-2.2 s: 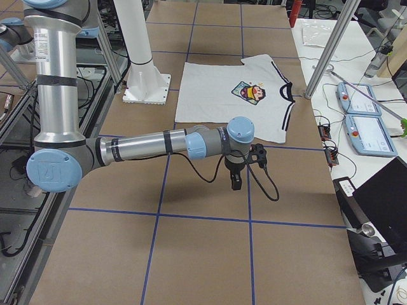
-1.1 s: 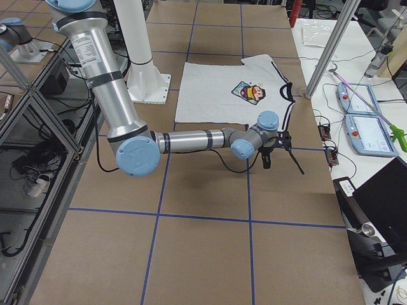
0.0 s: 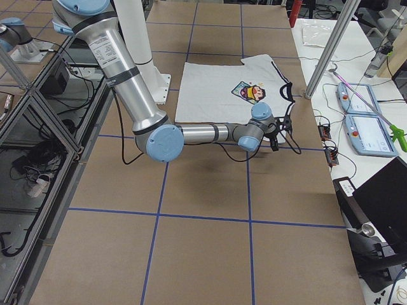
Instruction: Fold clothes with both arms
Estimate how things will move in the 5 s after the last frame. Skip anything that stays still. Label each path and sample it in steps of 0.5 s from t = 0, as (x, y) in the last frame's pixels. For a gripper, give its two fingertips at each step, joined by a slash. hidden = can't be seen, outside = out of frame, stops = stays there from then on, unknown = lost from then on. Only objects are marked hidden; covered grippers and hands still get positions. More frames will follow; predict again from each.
robot's right gripper: (275, 134)/(277, 149) (281, 134)/(283, 147) (285, 133)/(286, 145) (286, 137)/(286, 145) (286, 140)/(286, 141) (283, 126)/(283, 126) (277, 111)/(277, 111) (279, 107)/(279, 107) (281, 108)/(281, 108) (283, 108)/(283, 108) (289, 100)/(287, 109)

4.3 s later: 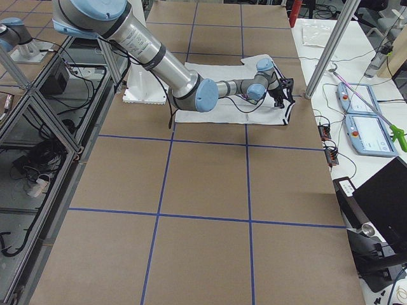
robot's left gripper: outside/(232, 3) outside/(232, 3) (241, 12)/(240, 16) (247, 22)/(247, 26) (257, 33)/(257, 37) (265, 47)/(267, 50) (266, 54)/(267, 56) stops
robot's right gripper: (282, 108)/(282, 108) (287, 104)/(285, 110) (287, 93)/(284, 105) (277, 99)/(274, 112) (268, 108)/(267, 123) (263, 111)/(261, 126) stops

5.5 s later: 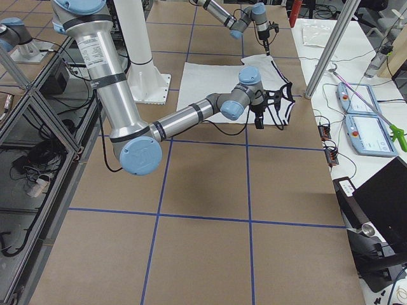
robot's left gripper: (267, 56)/(267, 56) (270, 58)/(270, 58) (273, 67)/(273, 67) (274, 69)/(274, 70) (266, 63)/(267, 67) (245, 52)/(244, 54) (231, 44)/(231, 45) stops
robot's right gripper: (263, 113)/(262, 128) (263, 112)/(262, 128) (263, 113)/(262, 129) (264, 114)/(262, 129) (262, 108)/(259, 124) (237, 101)/(230, 116) (199, 103)/(190, 114) (181, 108)/(171, 117) (180, 113)/(170, 120) (179, 115)/(170, 122) (179, 117)/(171, 123)

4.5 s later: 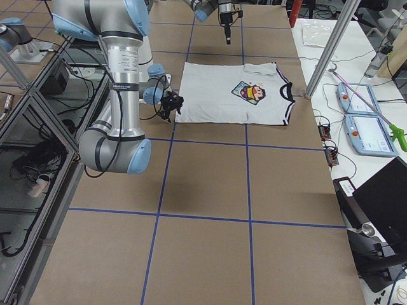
robot's left gripper: (228, 44)/(228, 45) (228, 45)/(228, 46) (228, 45)/(228, 46) (222, 49)/(223, 50) (204, 59)/(207, 62) (191, 58)/(195, 63) (186, 60)/(189, 65) (184, 61)/(187, 65) (184, 63)/(185, 64) (184, 63)/(184, 63) (183, 60)/(183, 60)
robot's right gripper: (179, 115)/(170, 122) (179, 117)/(171, 123) (177, 120)/(176, 121) (178, 116)/(178, 116) (178, 115)/(178, 115) (178, 114)/(178, 114) (178, 114)/(178, 114) (179, 114)/(178, 114) (179, 114)/(178, 114) (179, 114)/(179, 114) (174, 112)/(174, 112)

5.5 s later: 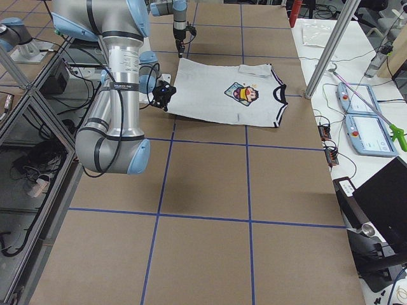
white printed T-shirt: (226, 94) (227, 95) (230, 95) (239, 96) (244, 96) (247, 96) (250, 97) stops
robot's left gripper: (180, 58)/(180, 58) (178, 56)/(178, 56) (189, 53)/(189, 53) (218, 56)/(218, 56) (239, 57)/(239, 57) (252, 59)/(252, 59) (259, 61)/(259, 61) (263, 62)/(263, 62) (263, 62)/(263, 62) (264, 61)/(265, 62) (267, 57)/(268, 58)
robot's right gripper: (166, 111)/(166, 111) (164, 111)/(164, 112) (178, 108)/(178, 109) (206, 111)/(206, 111) (237, 112)/(237, 112) (257, 112)/(257, 112) (269, 115)/(269, 116) (271, 120)/(271, 120) (271, 122)/(271, 122) (273, 120)/(271, 123) (272, 118)/(268, 122)

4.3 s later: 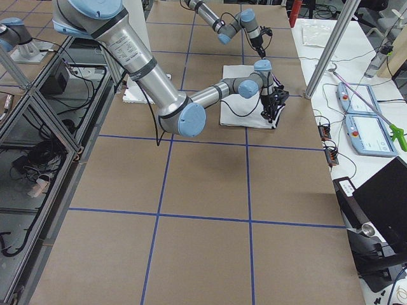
white printed T-shirt: (251, 97) (251, 97) (251, 97) (251, 97) (251, 97) (251, 97) (251, 97) (246, 98) (230, 102) (201, 106) (198, 107)
robot's left gripper: (264, 62)/(264, 62) (265, 58)/(267, 60) (268, 55)/(269, 57) (268, 55)/(269, 56) (268, 55)/(269, 56) (267, 55)/(269, 56) (267, 54)/(269, 56) (268, 54)/(269, 56) (260, 53)/(261, 54) (243, 52)/(245, 52) (228, 58)/(230, 58)
robot's right gripper: (273, 120)/(271, 123) (274, 119)/(270, 123) (257, 116)/(253, 121) (235, 116)/(229, 122) (227, 118)/(221, 124) (225, 120)/(220, 125) (223, 121)/(222, 122) (218, 118)/(218, 119) (187, 114)/(186, 114) (153, 107)/(152, 107) (159, 103)/(153, 108)

